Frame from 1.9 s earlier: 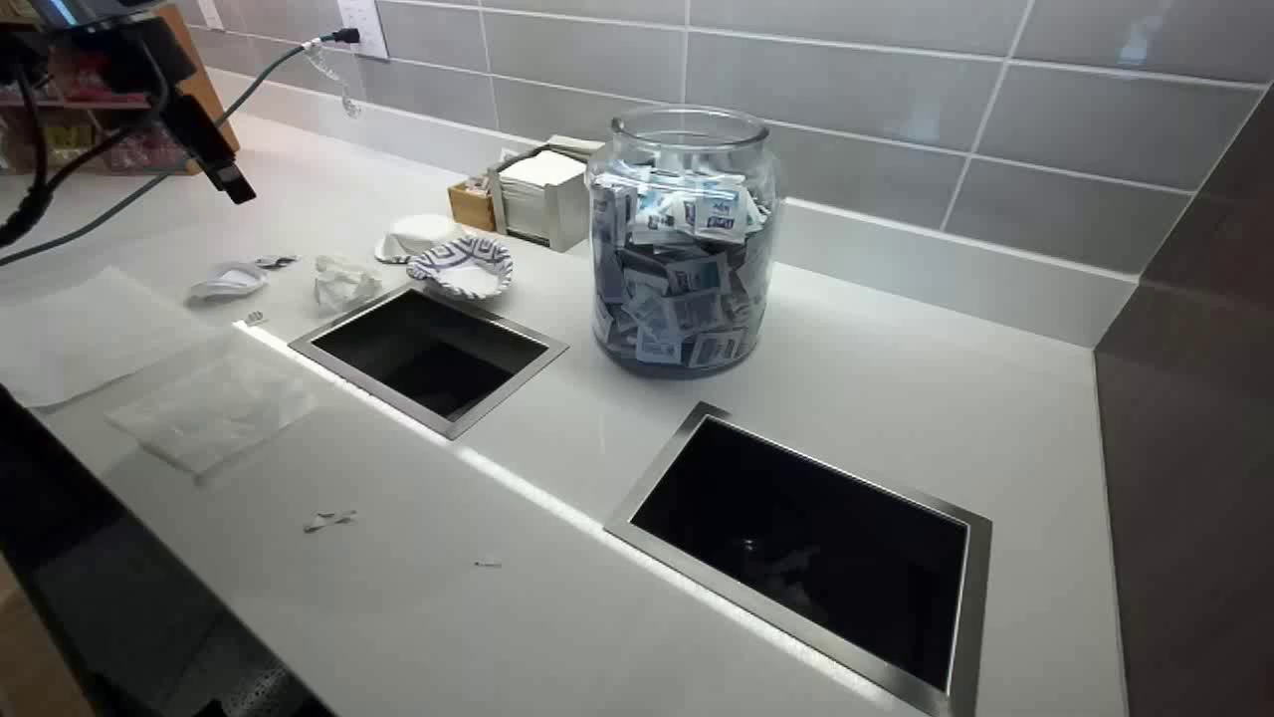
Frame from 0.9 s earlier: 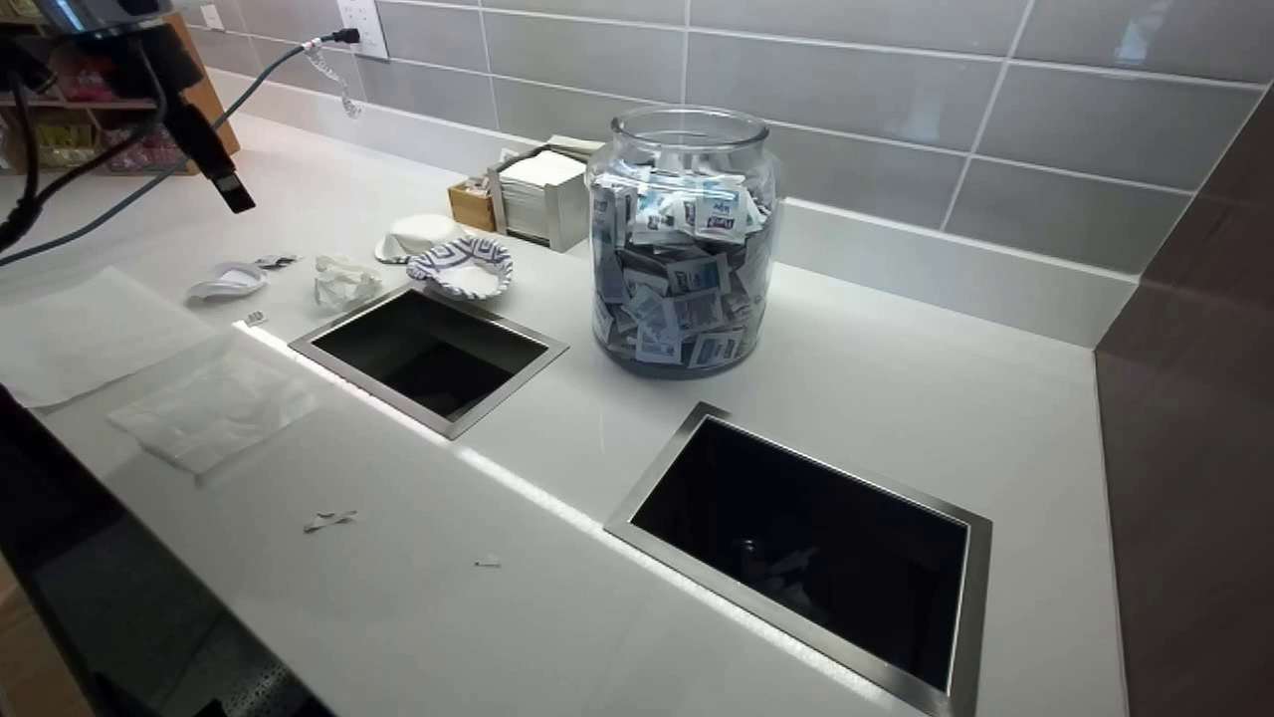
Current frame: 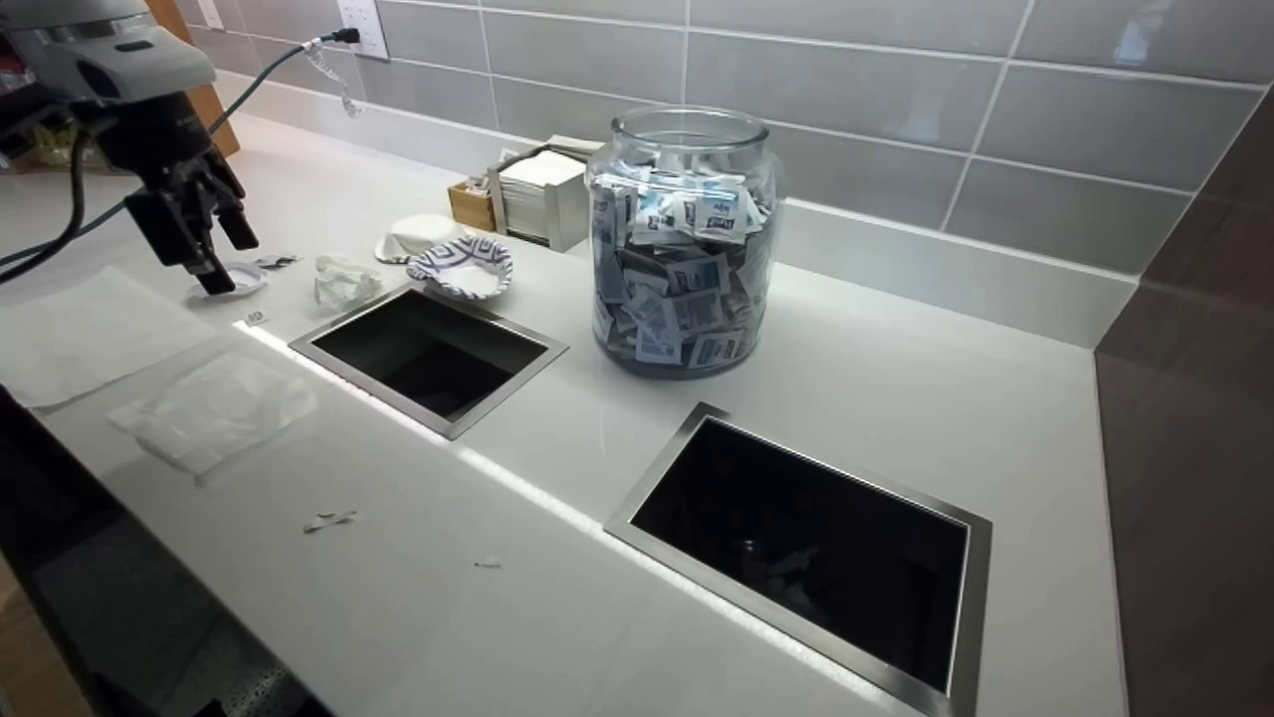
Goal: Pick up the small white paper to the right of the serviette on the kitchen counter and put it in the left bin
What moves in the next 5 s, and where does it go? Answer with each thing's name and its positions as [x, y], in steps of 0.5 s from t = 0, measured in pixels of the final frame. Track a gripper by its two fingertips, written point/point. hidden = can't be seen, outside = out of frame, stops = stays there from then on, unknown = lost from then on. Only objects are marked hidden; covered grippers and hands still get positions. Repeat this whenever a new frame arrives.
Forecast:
gripper: [227, 291]/[249, 251] [237, 302]/[271, 258] [257, 359]/[321, 304] [271, 433]/[344, 372] [275, 446]/[347, 384] [273, 493]/[339, 426] [299, 510]/[351, 441] [305, 536]/[352, 463] [318, 545]/[359, 472] [335, 521]/[357, 478] [350, 495]/[351, 494]

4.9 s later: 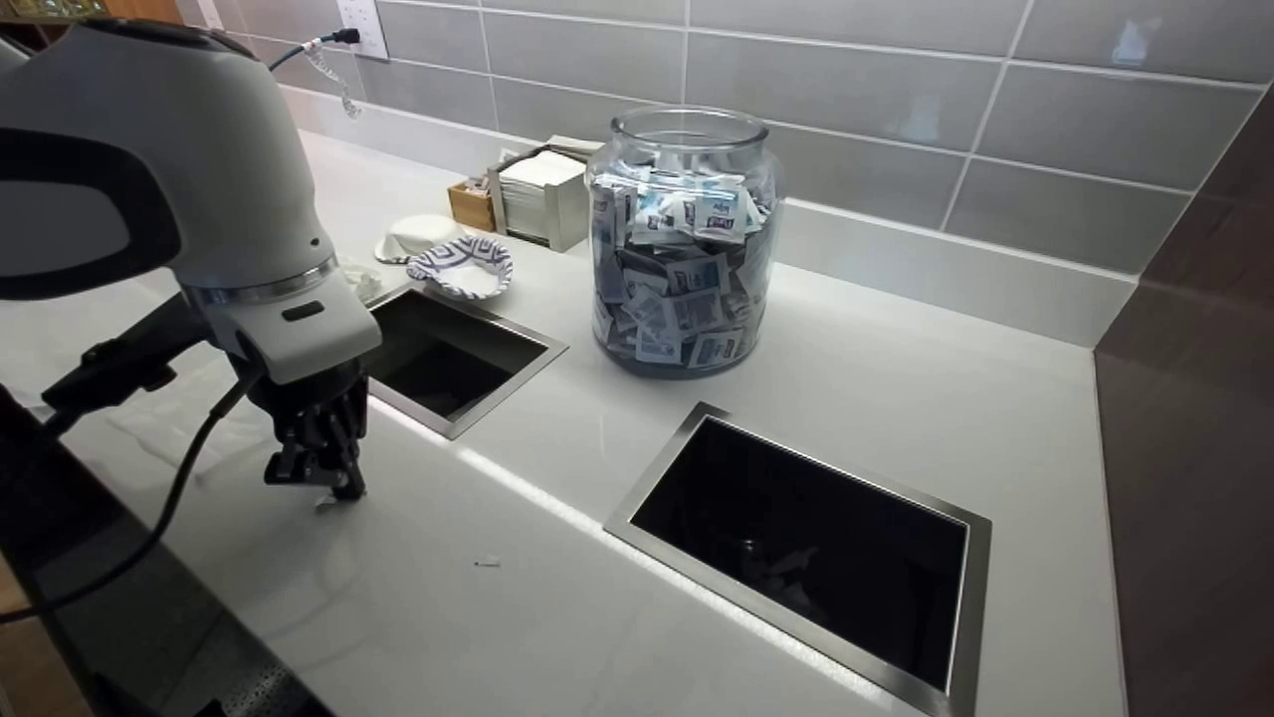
small twisted white paper: [338, 500] [338, 500] [338, 501] [338, 502] [345, 488] [351, 476] [361, 443] [371, 376] [382, 330] [393, 309] [404, 289]
gripper: [350, 496]/[351, 492] [347, 505]/[355, 487] [334, 522]/[361, 462] [339, 515]/[358, 469] [357, 478]/[357, 475] [358, 476]/[358, 475] [372, 447]/[372, 446] [379, 370]/[379, 370] [404, 312]/[404, 311] [417, 300]/[415, 293] [417, 305]/[408, 276]

